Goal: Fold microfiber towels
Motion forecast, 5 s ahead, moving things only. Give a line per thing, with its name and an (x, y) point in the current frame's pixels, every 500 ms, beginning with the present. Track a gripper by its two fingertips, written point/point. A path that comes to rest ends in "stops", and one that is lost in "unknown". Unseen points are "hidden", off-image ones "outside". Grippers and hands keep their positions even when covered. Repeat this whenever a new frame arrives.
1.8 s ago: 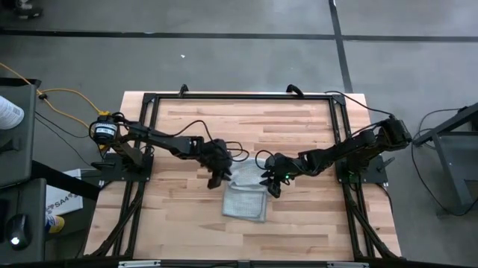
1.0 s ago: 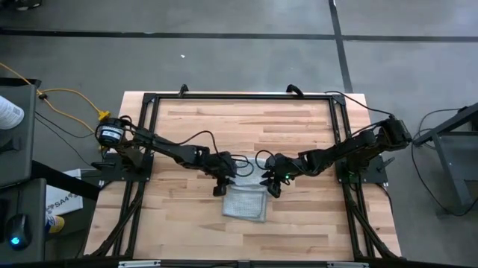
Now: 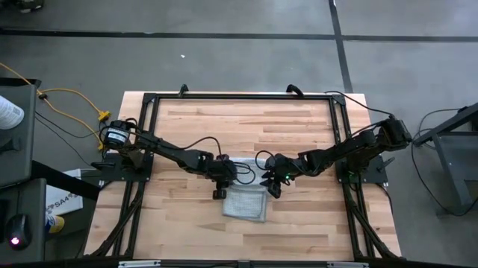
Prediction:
robot's left gripper: (233, 180)/(232, 184) (232, 186)/(232, 186) (230, 185)/(230, 185) (232, 184)/(232, 184) (228, 184)/(228, 184) (227, 188)/(227, 188) (225, 189)/(225, 190) (227, 191)/(226, 195) (230, 185)/(229, 190) (227, 191)/(226, 196) (229, 205)/(229, 211)
robot's right gripper: (260, 184)/(262, 178) (260, 184)/(262, 178) (260, 184)/(262, 178) (261, 184)/(262, 178) (261, 184)/(263, 178) (261, 184)/(263, 178) (261, 184)/(263, 178) (261, 184)/(263, 178) (262, 192)/(263, 186) (262, 198)/(262, 191) (263, 205)/(263, 198)

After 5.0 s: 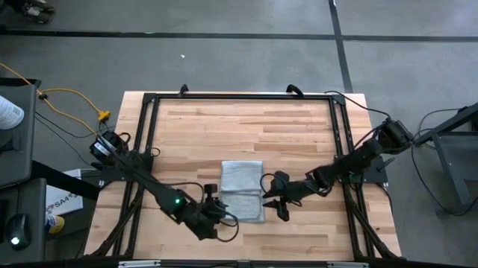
robot's left gripper: (229, 205)/(229, 211) (231, 221)/(231, 227) (229, 221)/(230, 227) (229, 216)/(230, 221) (228, 220)/(228, 225) (225, 225)/(225, 230) (221, 219)/(221, 224) stops
robot's right gripper: (263, 205)/(263, 198) (267, 212)/(267, 205) (268, 220)/(267, 212) (268, 217)/(267, 210) (268, 217)/(266, 209) (264, 222)/(262, 214) stops

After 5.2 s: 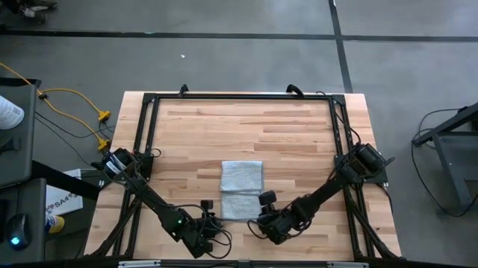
light blue microfiber towel: (243, 191) (243, 191) (243, 191) (243, 191) (243, 191) (243, 191) (242, 189) (241, 188) (241, 185) (240, 181) (240, 178)
robot's left gripper: (223, 221)/(223, 226) (223, 222)/(223, 227) (223, 222)/(223, 227) (223, 219)/(223, 224) (226, 215)/(225, 219) (225, 217)/(225, 219) (224, 219)/(224, 220) (224, 219)/(224, 219) (223, 214)/(223, 214) (220, 208)/(220, 208) (219, 191)/(219, 191)
robot's right gripper: (261, 221)/(260, 215) (262, 221)/(259, 215) (261, 222)/(259, 215) (261, 221)/(259, 215) (261, 221)/(259, 215) (261, 221)/(259, 215) (262, 218)/(262, 216) (262, 215)/(262, 215) (260, 212)/(260, 212) (258, 201)/(258, 201) (256, 187)/(256, 187)

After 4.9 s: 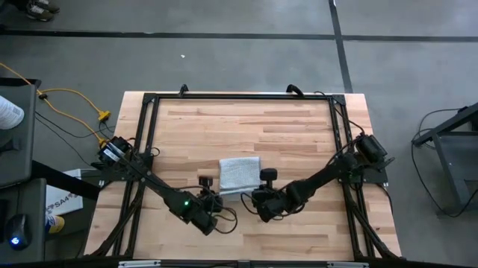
light blue microfiber towel: (240, 179) (240, 175) (240, 172) (240, 170) stops
robot's left gripper: (219, 195)/(219, 195) (219, 182)/(219, 182) (217, 167)/(217, 167) (221, 160)/(221, 160) (222, 156)/(222, 156) (222, 154)/(222, 154) (224, 154)/(224, 154) (224, 151)/(224, 154) (223, 142)/(224, 148) (224, 153)/(224, 159) (223, 164)/(223, 170)
robot's right gripper: (256, 189)/(256, 189) (254, 177)/(254, 177) (253, 168)/(253, 168) (253, 162)/(253, 162) (258, 159)/(258, 159) (258, 155)/(258, 155) (259, 156)/(260, 154) (258, 156)/(261, 151) (259, 153)/(261, 147) (257, 157)/(259, 151) (255, 160)/(255, 160)

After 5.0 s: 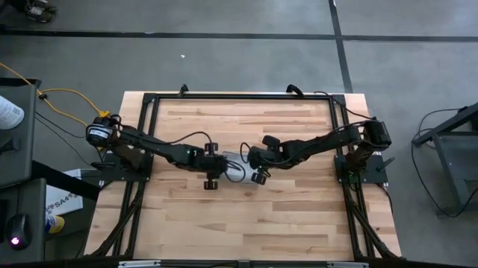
robot's left gripper: (223, 164)/(223, 170) (224, 159)/(224, 165) (227, 159)/(226, 165) (227, 163)/(226, 169) (228, 163)/(228, 163) (227, 161)/(227, 161) (228, 159)/(228, 159) (227, 152)/(227, 152) (226, 152)/(226, 152) (231, 147)/(231, 147) (212, 164)/(212, 165)
robot's right gripper: (255, 160)/(255, 160) (246, 161)/(246, 161) (246, 162)/(246, 162) (246, 162)/(246, 162) (246, 162)/(246, 162) (246, 162)/(246, 162) (246, 162)/(246, 162) (246, 166)/(246, 166) (245, 170)/(245, 170) (243, 167)/(243, 167) (262, 167)/(262, 167)

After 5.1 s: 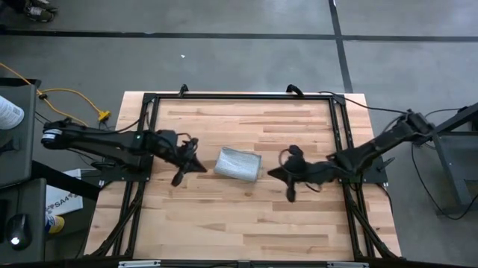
robot's left gripper: (208, 170)/(208, 170) (195, 191)/(195, 192) (189, 201)/(188, 201) (189, 199)/(189, 200) (189, 200)/(189, 200) (189, 200)/(189, 200) (181, 202)/(181, 203) stops
robot's right gripper: (267, 171)/(267, 171) (287, 183)/(287, 183) (313, 198)/(313, 198) (331, 206)/(331, 206) (335, 196)/(335, 196) (329, 201)/(329, 201) (328, 201)/(328, 201) (326, 202)/(326, 202) (311, 189)/(311, 189) (318, 199)/(318, 199) (343, 219)/(343, 219)

